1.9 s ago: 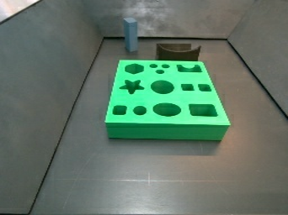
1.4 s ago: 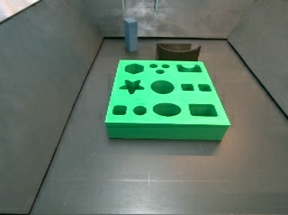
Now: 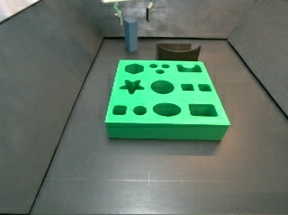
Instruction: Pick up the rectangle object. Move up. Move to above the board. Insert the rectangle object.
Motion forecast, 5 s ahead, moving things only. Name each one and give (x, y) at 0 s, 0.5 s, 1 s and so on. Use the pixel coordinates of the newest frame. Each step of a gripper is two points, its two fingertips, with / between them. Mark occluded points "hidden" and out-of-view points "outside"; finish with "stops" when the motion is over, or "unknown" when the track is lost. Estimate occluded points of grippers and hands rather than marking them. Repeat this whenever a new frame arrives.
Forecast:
blue rectangular block: (131, 35) (131, 35) (126, 35) (125, 35) (126, 30) (128, 19) (131, 8) (132, 1) hidden hidden hidden
gripper: (148, 21)/(124, 25) (139, 27)/(117, 32) (131, 32)/(121, 34) (130, 32)/(120, 34) (131, 30)/(121, 32) (130, 17)/(120, 19) (134, 0)/(124, 2) outside outside outside outside

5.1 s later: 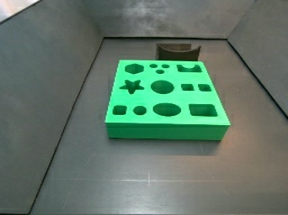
blue rectangular block: hidden hidden hidden hidden hidden (146, 0) (148, 3) (155, 10) (172, 20) (191, 38) (200, 55)
gripper: outside outside outside outside outside outside outside outside (182, 15)/(171, 9) (198, 43)/(192, 35) (204, 64)/(201, 53)

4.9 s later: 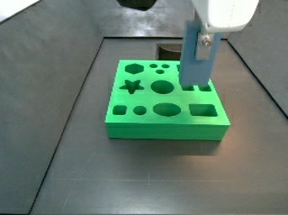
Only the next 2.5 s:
blue rectangular block: (199, 53) (204, 64) (208, 75) (211, 85) (208, 90) (206, 93)
gripper: (203, 59)/(199, 49) (207, 84)/(205, 72) (219, 87)/(215, 74) (215, 93)/(211, 80) (213, 98)/(207, 85) (211, 110)/(205, 97)

